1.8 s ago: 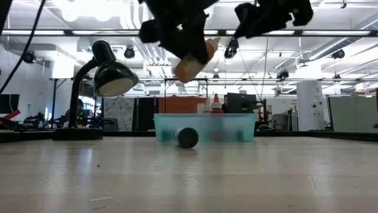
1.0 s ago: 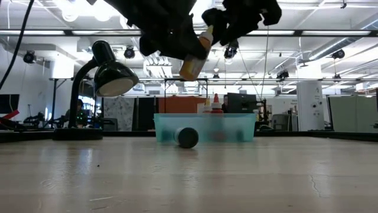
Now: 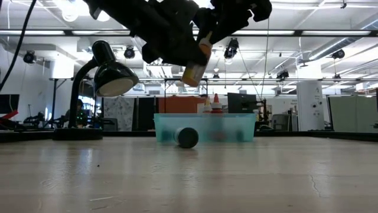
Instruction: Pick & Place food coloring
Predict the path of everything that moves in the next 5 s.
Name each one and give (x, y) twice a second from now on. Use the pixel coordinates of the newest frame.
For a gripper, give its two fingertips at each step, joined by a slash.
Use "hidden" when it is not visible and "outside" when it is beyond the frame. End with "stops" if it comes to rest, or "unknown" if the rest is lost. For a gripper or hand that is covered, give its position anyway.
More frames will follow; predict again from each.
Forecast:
orange food coloring bottle: (198, 62) (198, 61) (199, 62) (199, 69) (194, 88) (184, 103) (189, 120) stops
robot's left gripper: (202, 61)/(207, 58) (203, 60)/(208, 57) (202, 60)/(207, 57) (191, 60)/(204, 53) (159, 73)/(175, 60) (134, 85)/(152, 68) (122, 91)/(140, 76) (116, 91)/(133, 79) (121, 91)/(138, 78) (145, 105)/(163, 91) (178, 121)/(198, 108)
robot's right gripper: (211, 43)/(198, 45) (211, 46)/(201, 48) (209, 47)/(202, 48) (209, 58)/(203, 58) (200, 73)/(199, 72) (187, 87)/(188, 87) (190, 108)/(191, 107) (190, 109)/(192, 108) (192, 75)/(193, 76) (227, 61)/(230, 63) (247, 64)/(249, 66)

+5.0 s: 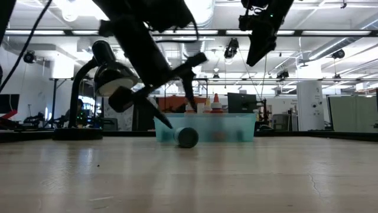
green food coloring bottle: (187, 137) (189, 137) (174, 138) (176, 131) (198, 49) (208, 25) (216, 23) (220, 30) (220, 33) (218, 37) (216, 53)
robot's left gripper: (178, 121)/(198, 108) (185, 140)/(207, 131) (164, 144)/(178, 143) (164, 138)/(171, 140) (192, 60)/(200, 55) (201, 34)/(209, 26) (208, 30)/(215, 22) (212, 40)/(219, 34) (212, 42)/(219, 37) (210, 48)/(217, 42) (181, 62)/(194, 56)
robot's right gripper: (247, 64)/(249, 66) (255, 61)/(257, 63) (258, 62)/(257, 65) (266, 68)/(261, 72) (244, 29)/(239, 35) (239, 3)/(230, 14) (238, 8)/(224, 20) (233, 17)/(220, 26) (230, 21)/(220, 28) (228, 25)/(222, 29) (223, 42)/(220, 44)

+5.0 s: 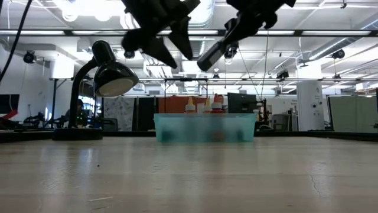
green food coloring bottle: (216, 53) (204, 79) (197, 106) (199, 117) stops
robot's left gripper: (181, 62)/(194, 56) (129, 76)/(148, 70) (96, 103)/(117, 96) (77, 118)/(97, 111) (78, 112)/(96, 103) (87, 102)/(104, 91) (135, 60)/(146, 41) (158, 8)/outside (125, 8)/outside (110, 56)/(111, 39) (106, 57)/(108, 41)
robot's right gripper: (223, 42)/(220, 44) (209, 67)/(208, 69) (199, 89)/(200, 89) (198, 105)/(199, 106) (197, 101)/(198, 102) (197, 52)/(197, 56) (222, 29)/(221, 35) (262, 37)/(262, 44) (275, 13)/(268, 26) (267, 42)/(267, 50) (265, 49)/(265, 55)

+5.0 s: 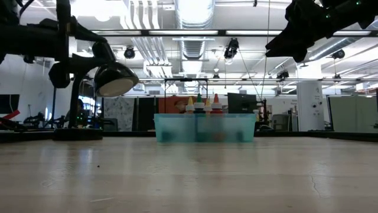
robot's left gripper: (106, 57)/(108, 41) (99, 50)/(100, 33) (81, 46)/(82, 31) (79, 45)/(79, 29) (85, 63)/(90, 50) (87, 72)/(93, 61) (98, 51)/(99, 41) (95, 53)/(83, 44) (96, 54)/(84, 43) (96, 54)/(84, 42) (96, 57)/(85, 46)
robot's right gripper: (265, 49)/(265, 55) (269, 54)/(269, 61) (290, 98)/(289, 102) (289, 100)/(287, 104) (286, 83)/(285, 87) stops

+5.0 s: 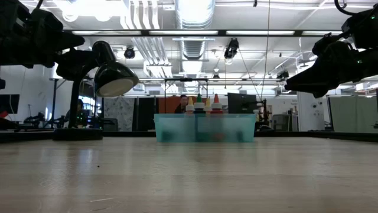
robot's right gripper: (287, 84)/(285, 88) (291, 66)/(287, 71) (302, 48)/(295, 52) stops

